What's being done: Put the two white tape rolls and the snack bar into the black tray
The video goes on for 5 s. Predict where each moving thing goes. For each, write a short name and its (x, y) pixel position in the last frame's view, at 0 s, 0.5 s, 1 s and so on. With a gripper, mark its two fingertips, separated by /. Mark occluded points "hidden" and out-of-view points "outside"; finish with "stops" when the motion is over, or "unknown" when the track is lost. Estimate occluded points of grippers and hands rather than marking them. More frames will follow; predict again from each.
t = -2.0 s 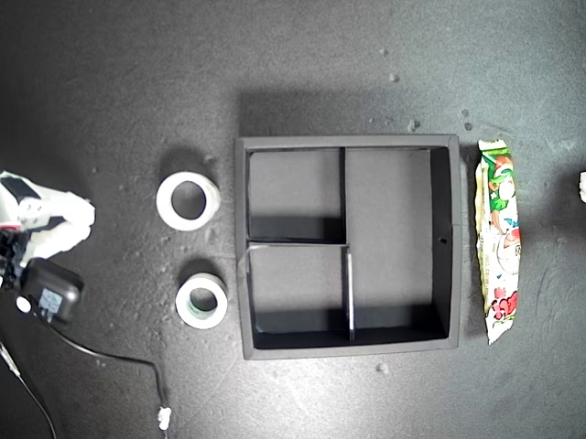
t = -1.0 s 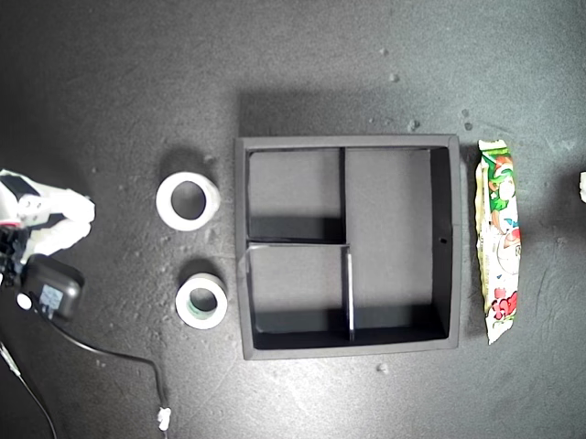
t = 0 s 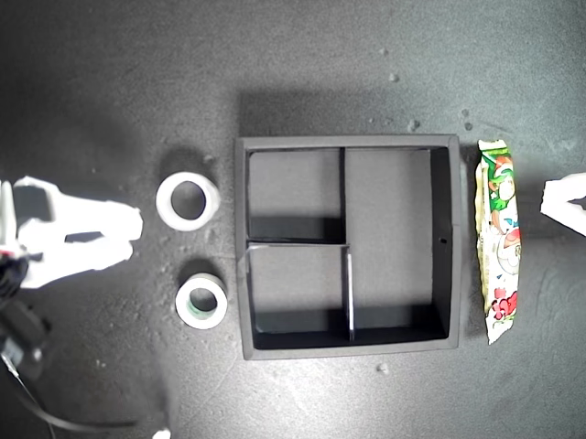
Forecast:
white tape roll: (188, 201) (188, 201) (188, 201) (190, 199) (234, 187) (285, 176) (327, 170) (325, 163) (313, 178) stops
colorful wrapped snack bar: (498, 240) (498, 240) (498, 240) (498, 240) (498, 240) (498, 240) (498, 240) (499, 240) (507, 243) (517, 250) (462, 245)
robot's left gripper: (135, 245)/(138, 239) (151, 243)/(165, 230) (171, 219)/(186, 206) (177, 216)/(188, 206) (214, 204)/(217, 202) (270, 198)/(272, 196) (304, 193)/(306, 191) (279, 212)/(300, 193) (271, 253)/(294, 233) (154, 276)/(171, 252) (176, 305)/(192, 284)
robot's right gripper: (539, 207)/(539, 207) (534, 234)/(534, 234) (534, 237)/(534, 237) (536, 213)/(536, 213) (566, 168)/(567, 168) (576, 214)/(576, 214) (543, 255)/(542, 254) (520, 249)/(497, 241) (509, 240)/(501, 237) (526, 256)/(523, 255) (444, 248)/(442, 247)

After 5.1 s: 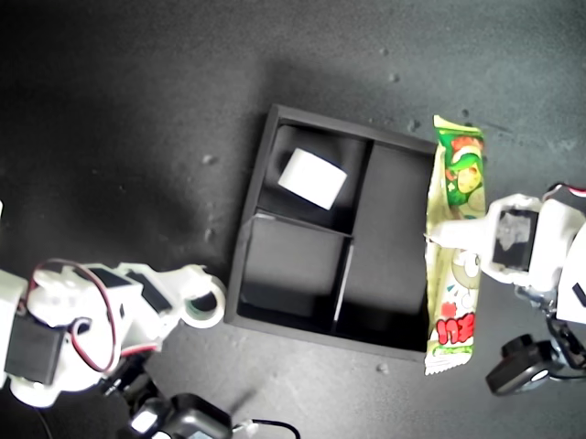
white tape roll: (201, 301) (201, 301) (201, 301) (186, 299) (187, 300) (238, 307) (268, 310) (282, 305) (309, 257) stops
colorful wrapped snack bar: (455, 244) (435, 194) (434, 189) (421, 185) (397, 196) (380, 223) stops
robot's left gripper: (178, 312)/(194, 291) (179, 328)/(193, 311) (189, 328)/(202, 311) (186, 320)/(191, 314) (173, 312)/(175, 309) (234, 315)/(236, 312) (259, 321)/(261, 319) (268, 325)/(281, 315) (260, 322)/(286, 302) (84, 234)/(84, 234) (88, 233)/(88, 232)
robot's right gripper: (437, 240)/(435, 239) (417, 182)/(415, 181) (418, 176)/(416, 175) (416, 179)/(409, 175) (431, 195)/(420, 188) (467, 245)/(465, 243) (473, 252)/(472, 252) (479, 252)/(478, 252) (483, 250)/(482, 250) (584, 208)/(584, 208) (578, 215)/(578, 214)

